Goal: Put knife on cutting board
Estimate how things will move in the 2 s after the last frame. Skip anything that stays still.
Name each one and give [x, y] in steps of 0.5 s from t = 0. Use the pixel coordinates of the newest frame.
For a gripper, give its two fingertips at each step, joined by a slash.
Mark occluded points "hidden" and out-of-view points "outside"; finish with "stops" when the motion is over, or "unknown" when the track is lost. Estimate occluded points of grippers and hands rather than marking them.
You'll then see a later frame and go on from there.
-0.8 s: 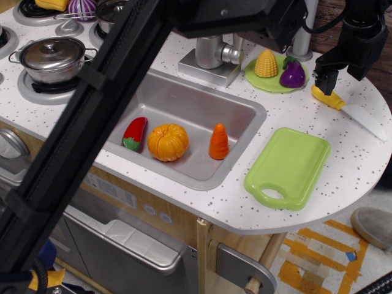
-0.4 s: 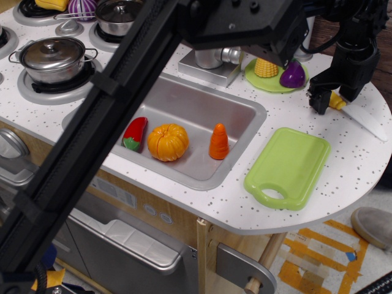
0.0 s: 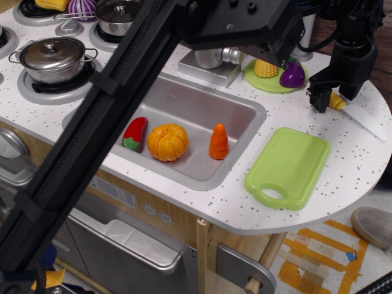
toy knife with yellow handle: [350, 112] [352, 103] [345, 102] [325, 132] [299, 143]
black robot gripper: [321, 111]/[349, 99] [327, 102]/[344, 93] [319, 99]/[336, 91] [297, 130]/[314, 120] [272, 141]/[288, 130]

